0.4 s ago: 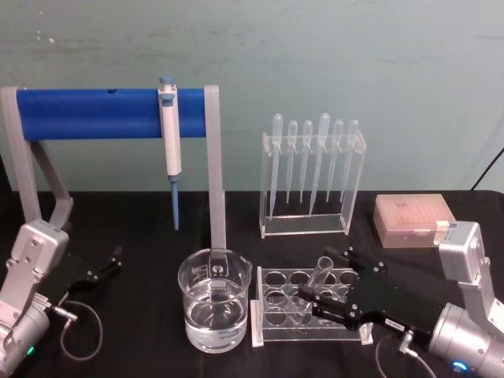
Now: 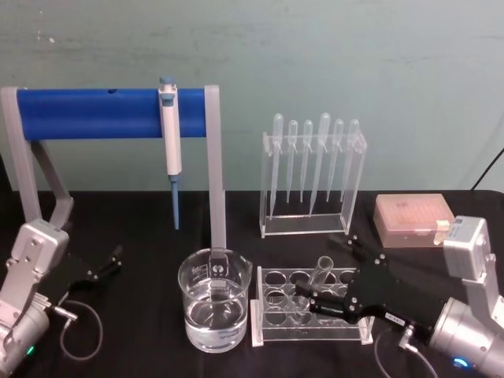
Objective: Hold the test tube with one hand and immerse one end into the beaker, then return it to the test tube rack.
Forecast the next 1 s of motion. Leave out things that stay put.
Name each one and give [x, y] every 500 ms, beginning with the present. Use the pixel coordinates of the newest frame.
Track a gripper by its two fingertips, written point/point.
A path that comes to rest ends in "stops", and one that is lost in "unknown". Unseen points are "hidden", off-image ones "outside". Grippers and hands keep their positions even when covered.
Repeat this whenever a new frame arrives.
robot's right gripper: [299, 287]/[329, 243] [316, 257]/[354, 211] [381, 229]/[436, 201]

